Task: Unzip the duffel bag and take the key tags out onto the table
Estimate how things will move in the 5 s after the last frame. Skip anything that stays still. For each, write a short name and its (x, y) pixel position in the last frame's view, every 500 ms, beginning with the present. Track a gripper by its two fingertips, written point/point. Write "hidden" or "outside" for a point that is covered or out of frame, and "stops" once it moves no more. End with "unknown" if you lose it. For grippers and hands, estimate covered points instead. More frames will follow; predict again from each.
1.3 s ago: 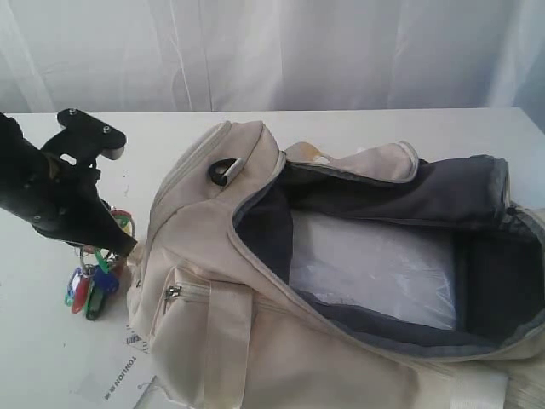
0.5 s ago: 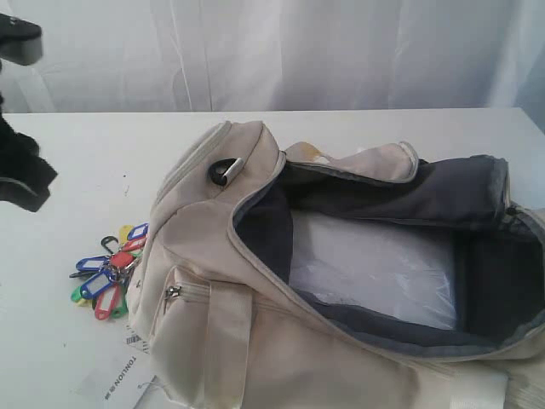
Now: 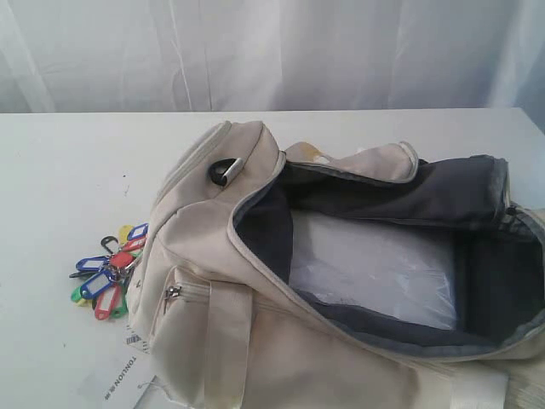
robot's right gripper: outside outside (543, 139)/(543, 139) (543, 139)/(543, 139) (543, 139)/(543, 139) outside outside outside outside outside outside

